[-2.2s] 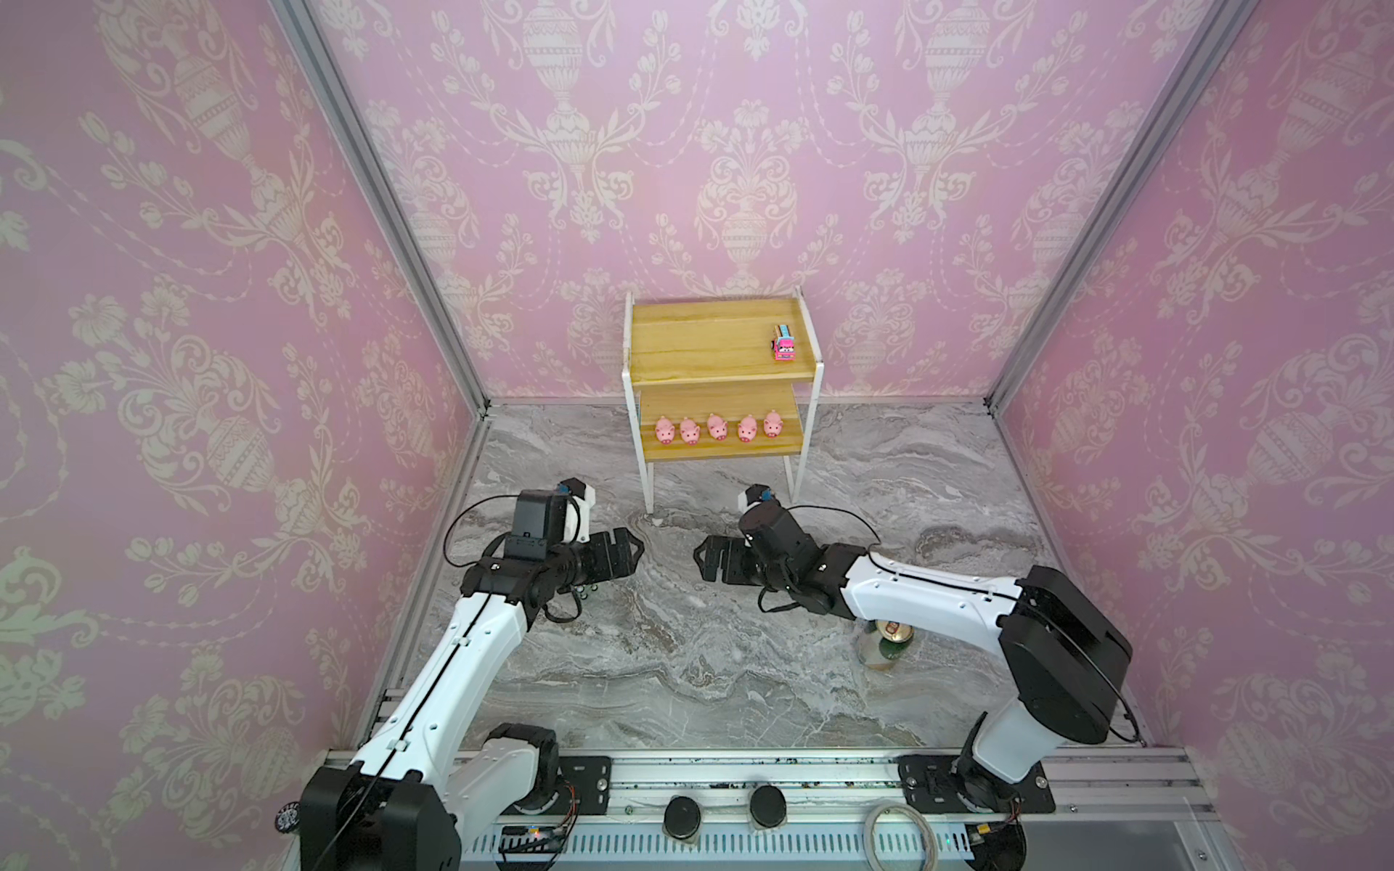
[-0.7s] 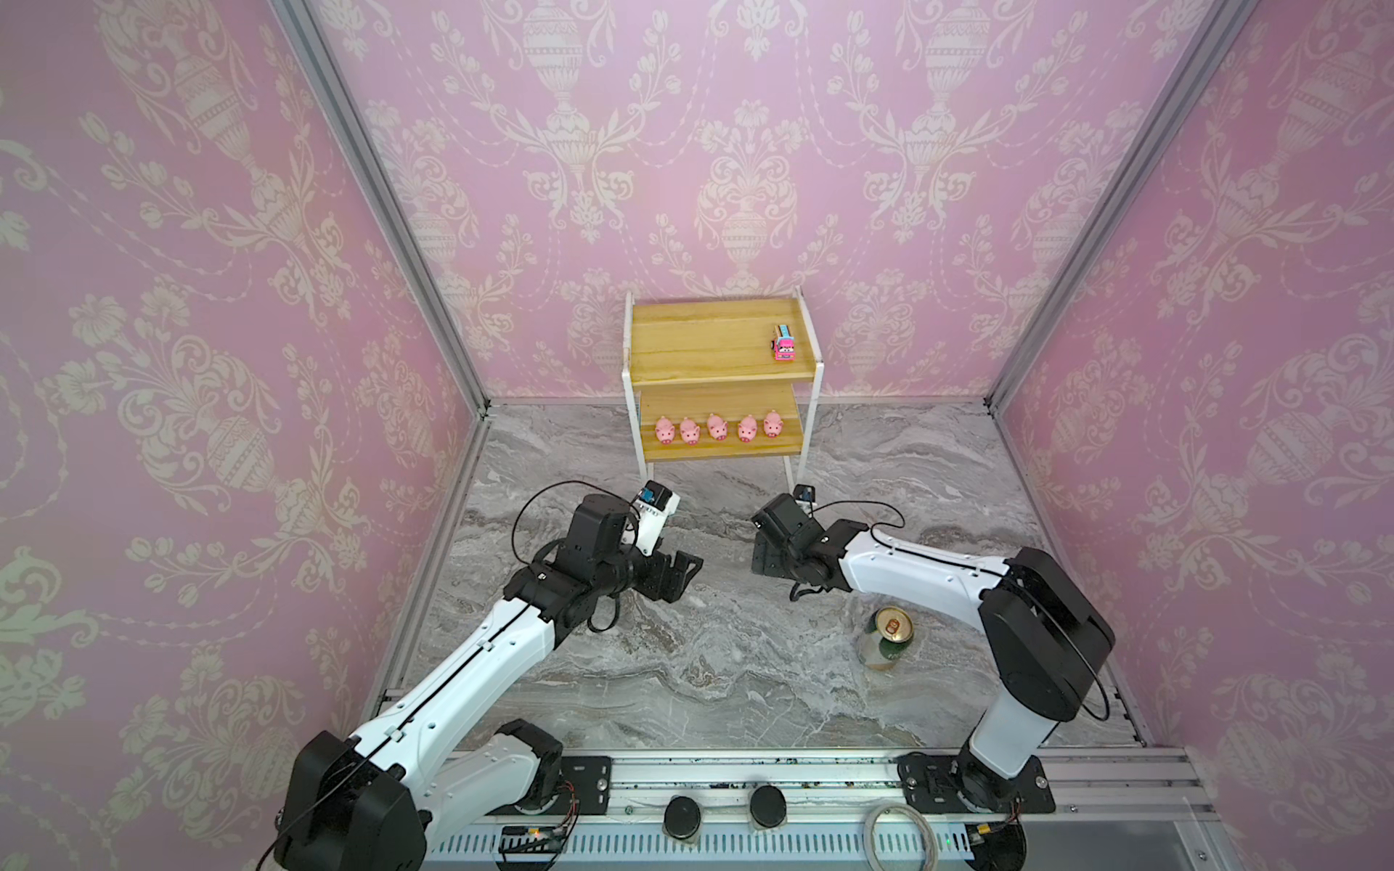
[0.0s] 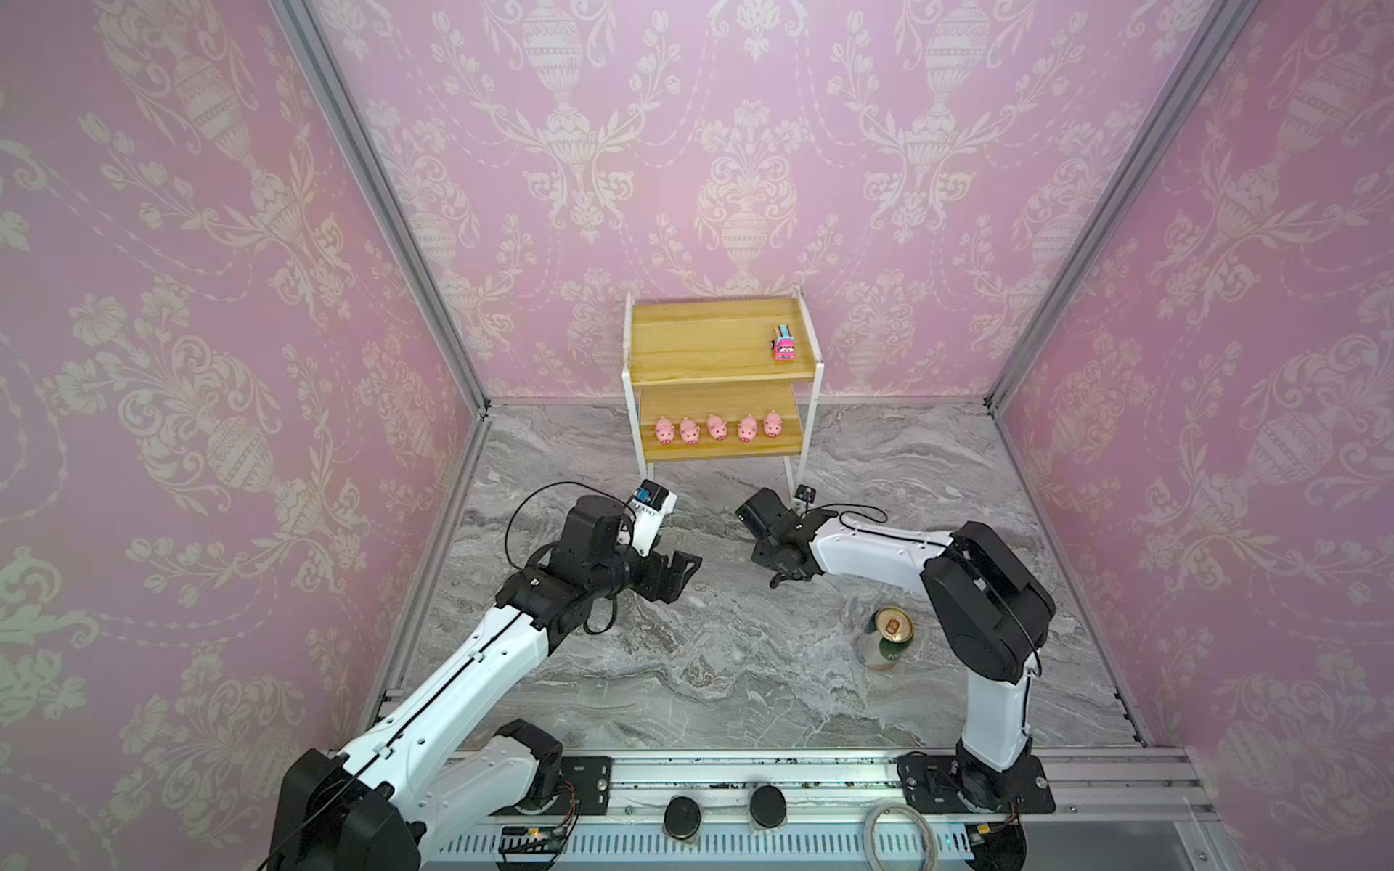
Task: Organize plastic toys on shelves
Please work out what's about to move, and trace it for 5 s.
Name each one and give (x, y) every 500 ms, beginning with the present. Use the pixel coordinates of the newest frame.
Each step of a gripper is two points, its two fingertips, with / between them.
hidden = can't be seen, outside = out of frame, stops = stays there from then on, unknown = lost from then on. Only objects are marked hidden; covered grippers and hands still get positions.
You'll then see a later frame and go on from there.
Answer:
robot's left gripper: (659, 541)/(699, 562) (654, 542)/(696, 564) (654, 541)/(696, 565) (655, 543)/(698, 567) (671, 550)/(709, 581) (691, 566)/(725, 601) (677, 557)/(718, 593) (669, 548)/(714, 585) (668, 549)/(713, 586) (668, 549)/(713, 585) (658, 543)/(705, 575)
robot's right gripper: (772, 549)/(791, 556) (748, 569)/(762, 566) (732, 614)/(752, 595) (744, 621)/(769, 599) (772, 613)/(801, 595) (772, 580)/(804, 566) (761, 551)/(797, 538) (757, 588)/(792, 574) (741, 587)/(768, 576) (740, 578)/(752, 572) (741, 538)/(754, 532)

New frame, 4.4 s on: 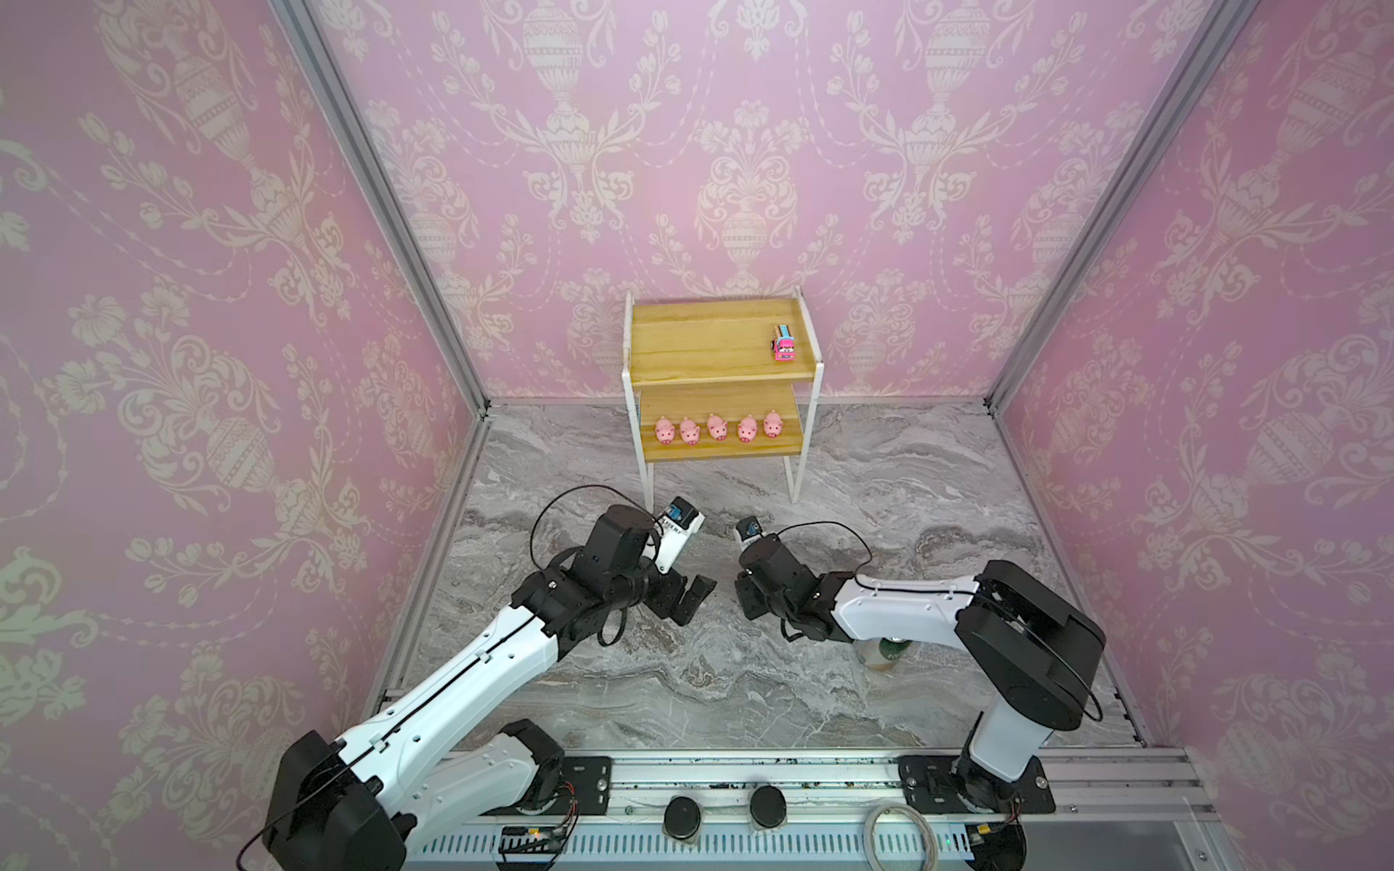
yellow-green toy truck: hidden hidden (747, 429) hidden hidden hidden hidden hidden (756, 344) stops
robot's left gripper: (668, 549)/(713, 586) (660, 545)/(707, 578) (659, 503)/(711, 534) (664, 504)/(715, 534) (668, 510)/(718, 540) (670, 512)/(719, 542) (671, 515)/(720, 544) (672, 514)/(721, 544) (657, 509)/(708, 533) (559, 521)/(616, 508) (527, 579)/(578, 547)
robot's right gripper: (740, 578)/(752, 573) (741, 558)/(754, 552) (746, 411)/(763, 407) (740, 356)/(757, 353) (742, 333)/(758, 332) (742, 335)/(758, 334) (741, 331)/(757, 330) (737, 317)/(772, 317) (743, 298)/(790, 297) (705, 471)/(752, 438) (623, 624)/(650, 579)

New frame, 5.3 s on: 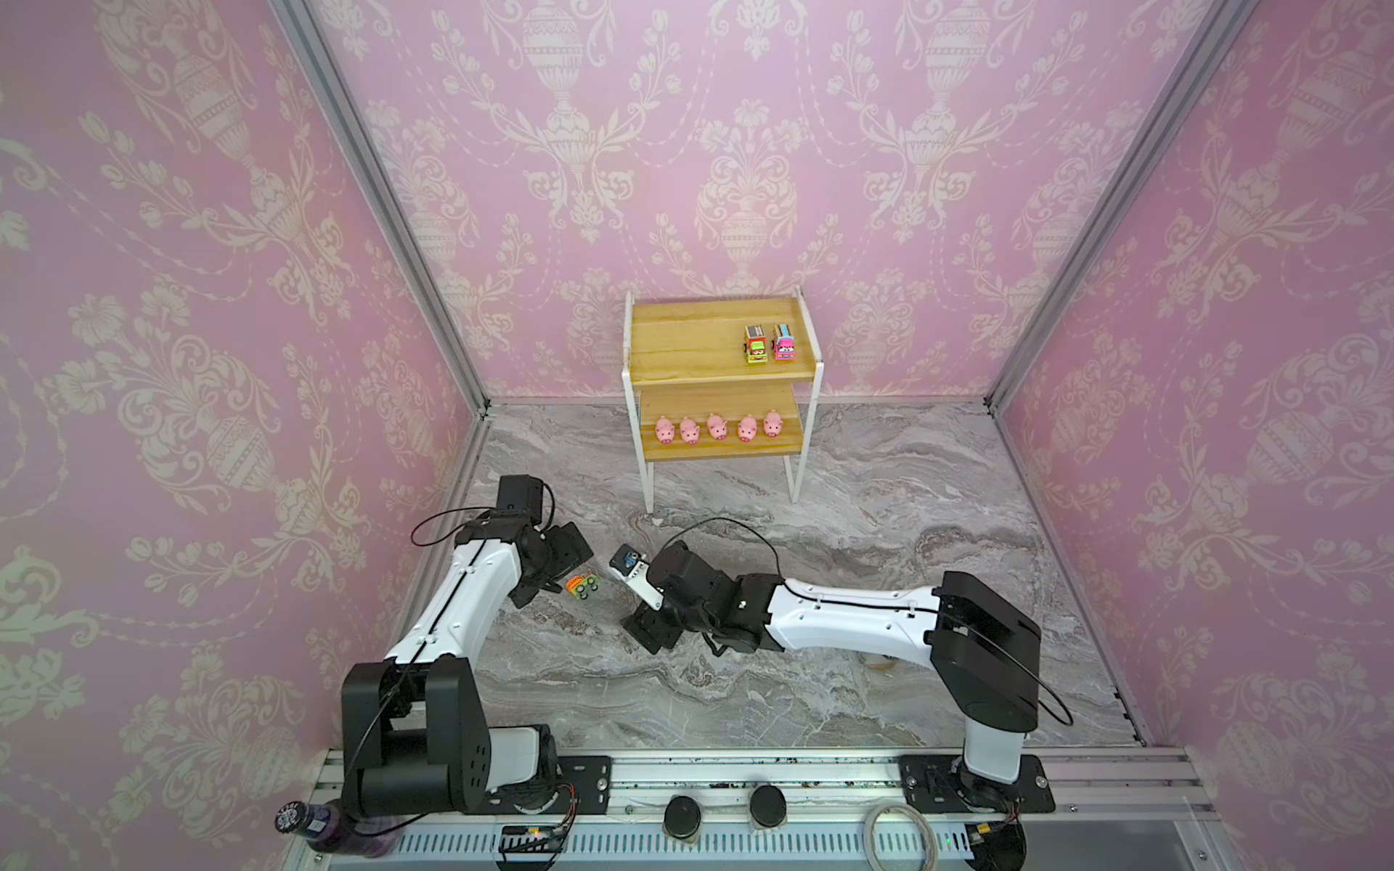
orange and green toy truck: (582, 586) (582, 586) (582, 586) hidden hidden hidden (671, 603) (671, 603) (671, 603) hidden hidden
robot's left gripper: (537, 588)/(583, 555) (555, 595)/(594, 568) (562, 595)/(600, 572) (573, 599)/(599, 584) (624, 610)/(653, 605) (653, 603)/(692, 606) (605, 589)/(651, 581) (605, 580)/(653, 561) (591, 582)/(637, 558) (592, 560)/(636, 534) (582, 546)/(624, 519)
robot's right gripper: (623, 622)/(652, 579) (669, 618)/(701, 576) (680, 616)/(714, 576) (694, 607)/(730, 569) (732, 592)/(771, 564) (742, 590)/(780, 565) (698, 610)/(729, 573) (667, 616)/(689, 572) (660, 608)/(675, 573) (661, 615)/(669, 594) (708, 582)/(718, 564)

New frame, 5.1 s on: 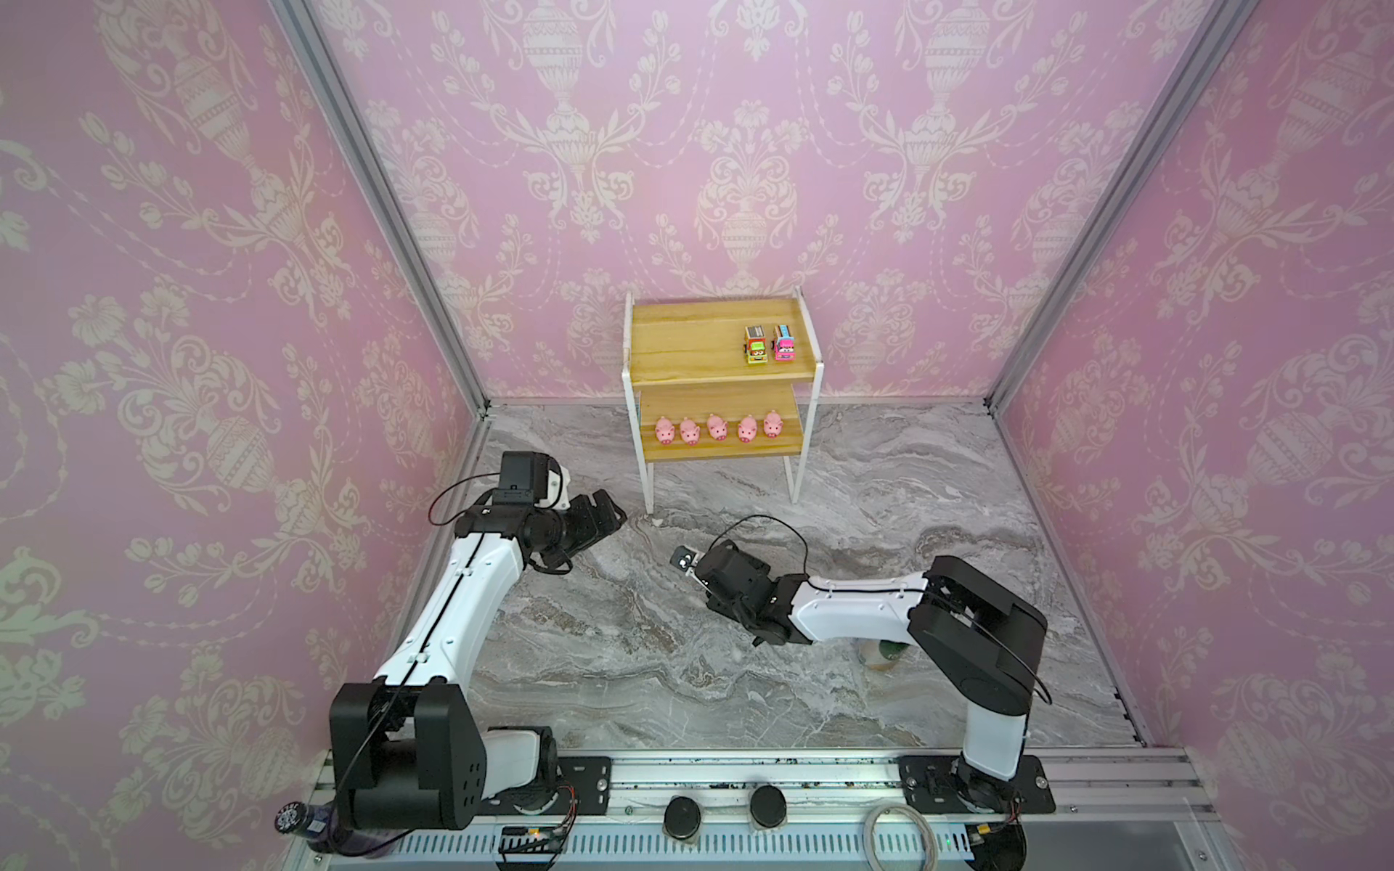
robot's right gripper: (719, 576)/(728, 558) (727, 585)/(732, 568) (692, 612)/(701, 573) (703, 575)/(732, 543) (720, 586)/(757, 566) (723, 575)/(754, 561) (731, 575)/(747, 566) (738, 588)/(751, 574) (731, 593)/(744, 568) (694, 614)/(712, 577) (715, 579)/(745, 553)

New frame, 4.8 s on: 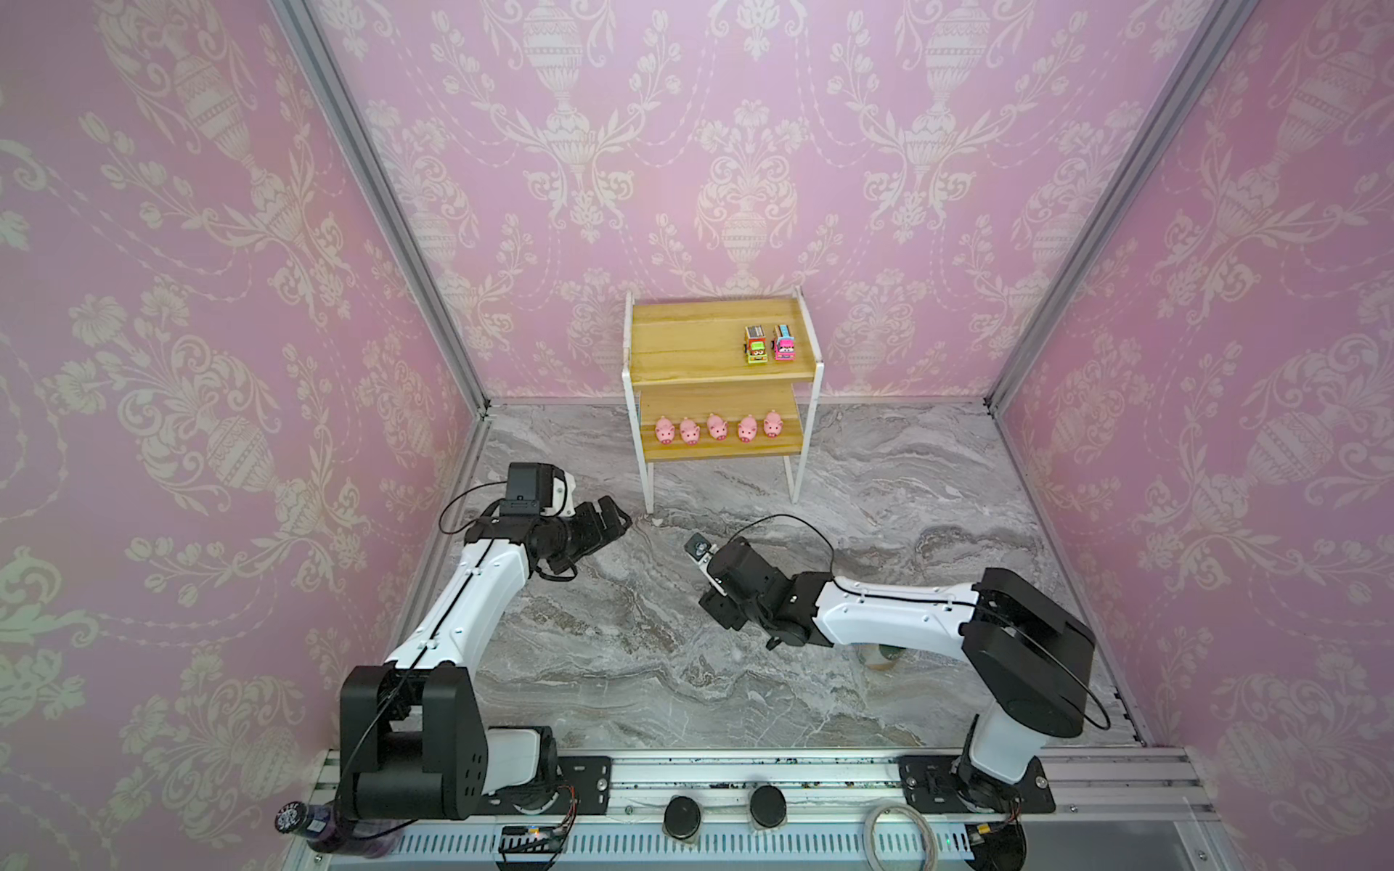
orange and green toy truck: hidden (721, 581) (718, 582) (715, 583) (712, 563) (714, 462) (714, 401) hidden hidden hidden hidden
robot's left gripper: (587, 548)/(629, 522) (587, 548)/(629, 521) (587, 548)/(629, 522) (587, 548)/(629, 522) (579, 538)/(624, 513) (586, 479)/(644, 475) (605, 434)/(666, 450) (615, 446)/(672, 467) (622, 443)/(678, 466) stops
robot's right gripper: (706, 594)/(734, 562) (718, 582)/(749, 562) (710, 597)/(737, 579) (708, 586)/(722, 576) (702, 563)/(714, 554) (702, 460)/(718, 451) (704, 383)/(722, 378) (706, 364)/(724, 361) (711, 348)/(728, 347) stops

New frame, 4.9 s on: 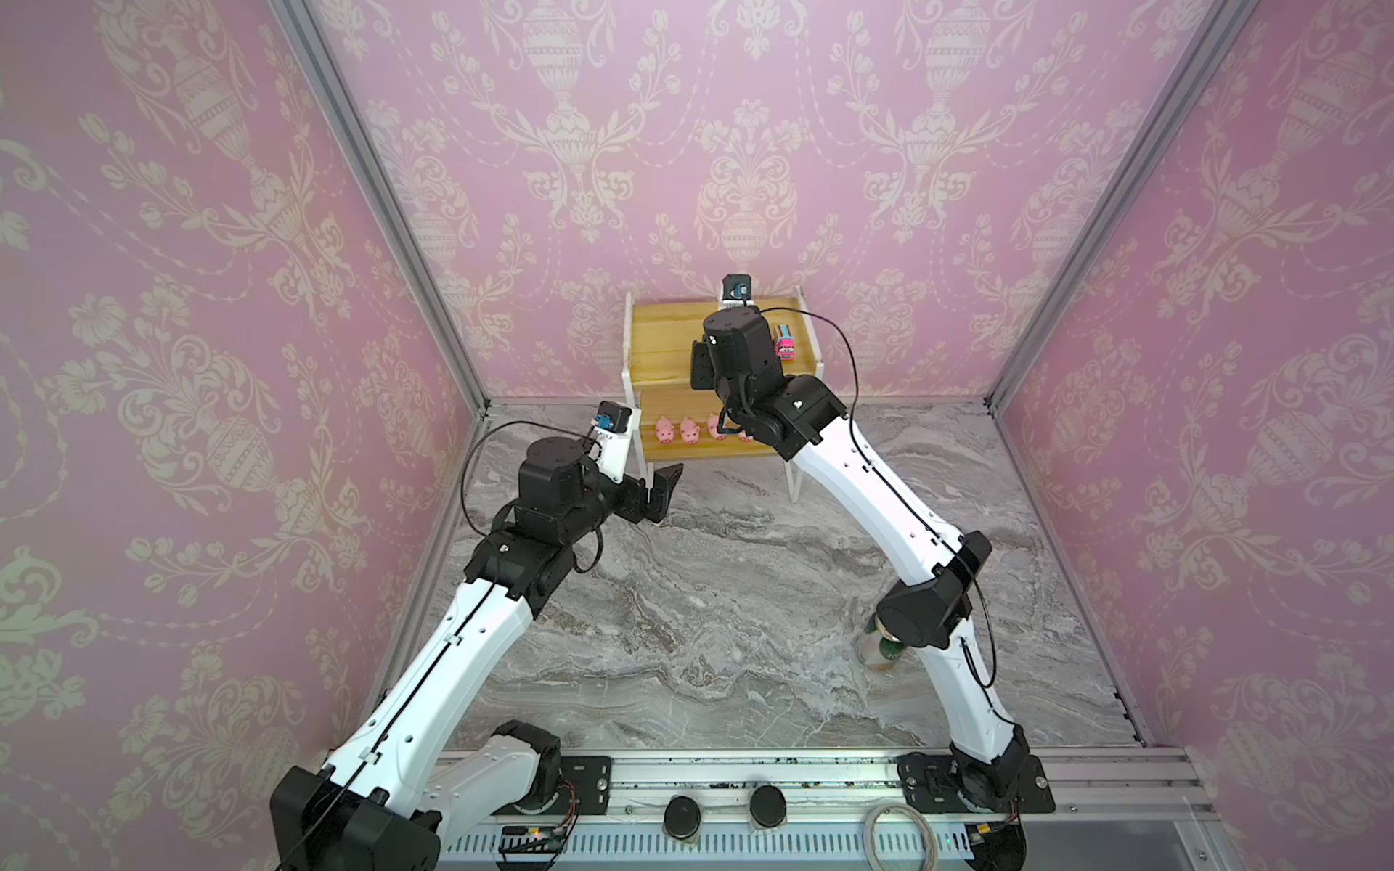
orange and green toy truck: hidden hidden hidden hidden hidden hidden hidden (699, 307) (680, 481) (669, 520) (666, 518)
robot's left gripper: (626, 444)/(681, 468) (627, 444)/(682, 467) (627, 444)/(682, 467) (627, 444)/(682, 467) (627, 444)/(682, 467) (629, 446)/(683, 468) (629, 446)/(683, 468) (629, 446)/(683, 468) (619, 445)/(674, 464) (599, 452)/(654, 460) (595, 460)/(651, 466)
robot's right gripper: (710, 337)/(726, 337) (712, 331)/(728, 331) (706, 338)/(721, 339) (701, 337)/(723, 337) (692, 333)/(730, 332) (690, 316)/(743, 313) (696, 294)/(749, 292) (675, 305)/(704, 304) (681, 385)/(701, 381) (724, 498)/(754, 492) (743, 523)/(771, 529)

